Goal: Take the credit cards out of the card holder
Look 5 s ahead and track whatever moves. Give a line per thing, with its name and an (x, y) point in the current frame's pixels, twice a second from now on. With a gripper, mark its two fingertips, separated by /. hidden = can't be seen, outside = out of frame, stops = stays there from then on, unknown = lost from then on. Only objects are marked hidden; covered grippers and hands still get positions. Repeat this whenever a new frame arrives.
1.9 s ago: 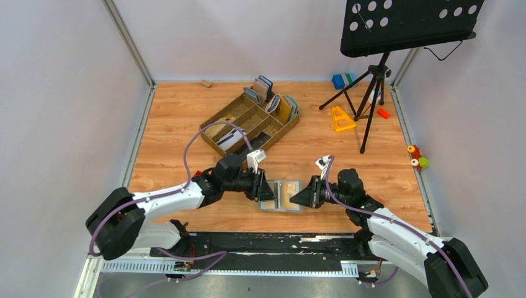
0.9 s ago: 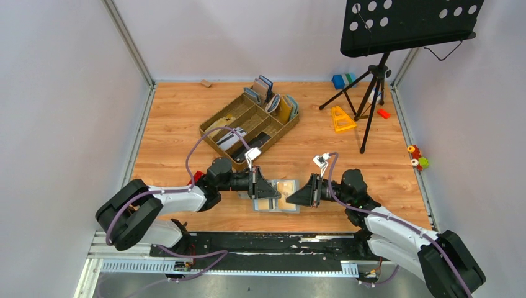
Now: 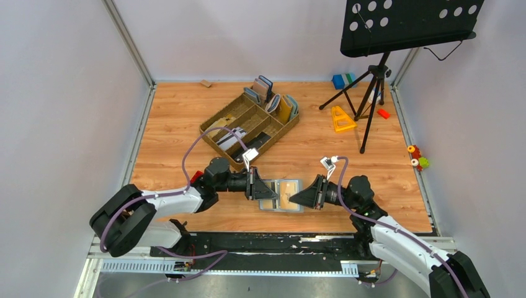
grey-blue card holder: (281, 195) (279, 196) (279, 196) (280, 197) (281, 197) (281, 196) (282, 194) (291, 190) stops
gold credit card: (288, 195) (287, 196) (286, 196) (284, 198) (282, 197) (282, 197) (281, 195) (269, 189) (256, 170) hidden hidden
gold card with black stripe: (270, 195) (269, 196) (269, 196) (270, 198) (270, 198) (270, 197) (271, 195) (281, 190) stops
robot's left gripper: (277, 196)/(277, 196) (280, 196)/(280, 196) (281, 197)/(281, 197) (278, 198)/(278, 198) (276, 198)/(276, 198) (278, 197)/(278, 198) (279, 197)/(279, 197) (263, 190)/(263, 190) (256, 182)/(256, 182) (231, 126)/(231, 126) (223, 115)/(223, 115)
robot's right gripper: (289, 199)/(289, 199) (288, 200)/(288, 199) (288, 199)/(288, 199) (290, 199)/(290, 199) (290, 198)/(290, 198) (289, 198)/(289, 198) (289, 197)/(289, 197) (299, 192)/(299, 192) (302, 194)/(303, 194) (303, 189)/(304, 189) (302, 188)/(302, 188)

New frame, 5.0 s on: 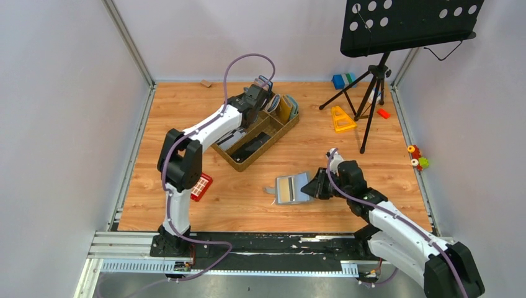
grey-blue card holder: (293, 188) (290, 183) (288, 181) (288, 181) (290, 178) (292, 182) (293, 185) (292, 181) (291, 178) (287, 176) (285, 174)
gold card with black stripe: (285, 189) (282, 184) (280, 182) (279, 182) (282, 180) (284, 183) (285, 186) (283, 181) (281, 176) (276, 175) (274, 174)
robot's left gripper: (224, 115)/(224, 115) (217, 117)/(217, 117) (219, 117)/(219, 117) (221, 119)/(221, 119) (216, 119)/(221, 125) (224, 120)/(244, 132) (237, 161)/(256, 166) (240, 164)/(256, 168) (248, 170)/(259, 174) (256, 171)/(262, 174) (254, 174)/(262, 175)
robot's right gripper: (302, 189)/(303, 189) (298, 183)/(299, 183) (296, 181)/(297, 181) (296, 181)/(296, 181) (297, 178)/(297, 178) (300, 183)/(301, 183) (302, 186)/(302, 186) (302, 185)/(302, 185) (299, 180)/(299, 180) (294, 177)/(295, 177) (293, 176)/(293, 176)

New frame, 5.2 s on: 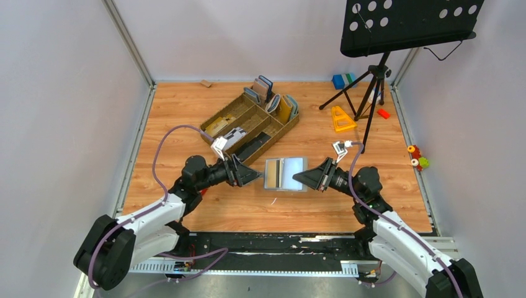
grey-blue card holder: (285, 174) (284, 170) (283, 169) (282, 169) (280, 171) (275, 176) (271, 183) (268, 187) (271, 185) (275, 181) (277, 179)
gold card with black stripe: (274, 174) (272, 169) (271, 168) (270, 168) (270, 170) (265, 174) (262, 179) (260, 183) (262, 182) (266, 179) (268, 178)
robot's left gripper: (253, 172)/(262, 173) (256, 182)/(261, 181) (262, 180)/(265, 177) (266, 174)/(266, 172) (266, 173)/(266, 173) (263, 179)/(263, 179) (259, 184)/(259, 184) (258, 188)/(258, 188) (261, 185)/(261, 185) (264, 183)/(264, 183) (266, 182)/(266, 182)
robot's right gripper: (293, 176)/(293, 176) (292, 172)/(292, 172) (292, 170)/(292, 170) (291, 171)/(291, 171) (292, 175)/(292, 175) (298, 181)/(303, 181) (283, 183)/(286, 182) (276, 195)/(278, 195) (277, 196)/(279, 196) (274, 189)/(277, 189) (273, 182)/(276, 183)

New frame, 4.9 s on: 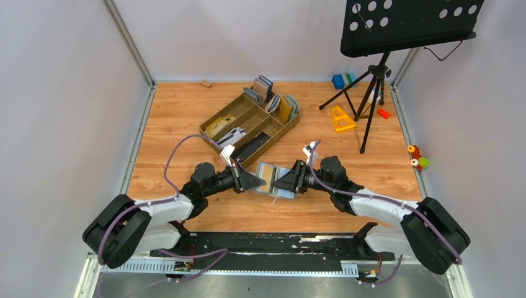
robot's right gripper: (273, 184)/(276, 184) (276, 179)/(277, 179) (277, 178)/(277, 178) (275, 181)/(275, 181) (276, 184)/(276, 184) (278, 185)/(278, 185) (277, 185)/(279, 185) (278, 185)/(278, 185) (281, 187)/(281, 187) stops

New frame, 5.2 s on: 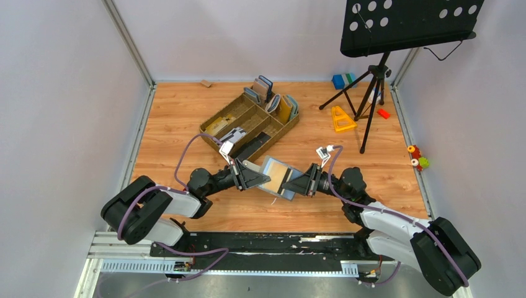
grey-blue card holder: (279, 179) (274, 173) (253, 156) (222, 131) (209, 121) (208, 118) (212, 121) (216, 123) (233, 129) (261, 163) (268, 186)
gold card with black stripe: (278, 177) (281, 177) (279, 170) (259, 146) (236, 128) hidden hidden hidden hidden (221, 124) (221, 124)
robot's left gripper: (270, 179)/(270, 179) (269, 178)/(269, 178) (247, 158)/(247, 158) (213, 133)/(213, 133) (199, 121)/(199, 121) (201, 120)/(201, 120) (201, 121)/(201, 121) (206, 125)/(206, 125) (220, 126)/(220, 126) (252, 160)/(252, 160) (261, 186)/(261, 186)
robot's right gripper: (282, 185)/(283, 184) (282, 184)/(282, 184) (288, 180)/(288, 180) (256, 150)/(256, 150) (228, 126)/(228, 126) (219, 118)/(219, 118) (213, 124)/(216, 126) (226, 127)/(232, 129) (274, 133)/(280, 133) (292, 159)/(300, 158) (295, 178)/(302, 176)

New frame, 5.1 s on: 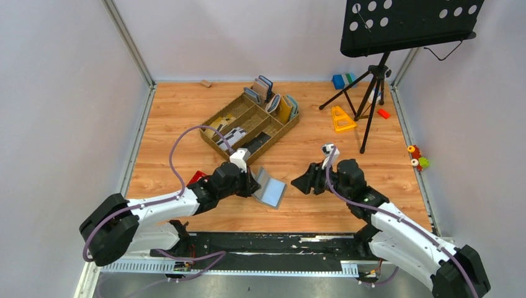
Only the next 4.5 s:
robot's right gripper: (292, 183)/(299, 180) (282, 198)/(286, 196) (281, 198)/(281, 198) (279, 194)/(279, 194) (276, 196)/(276, 196) stops

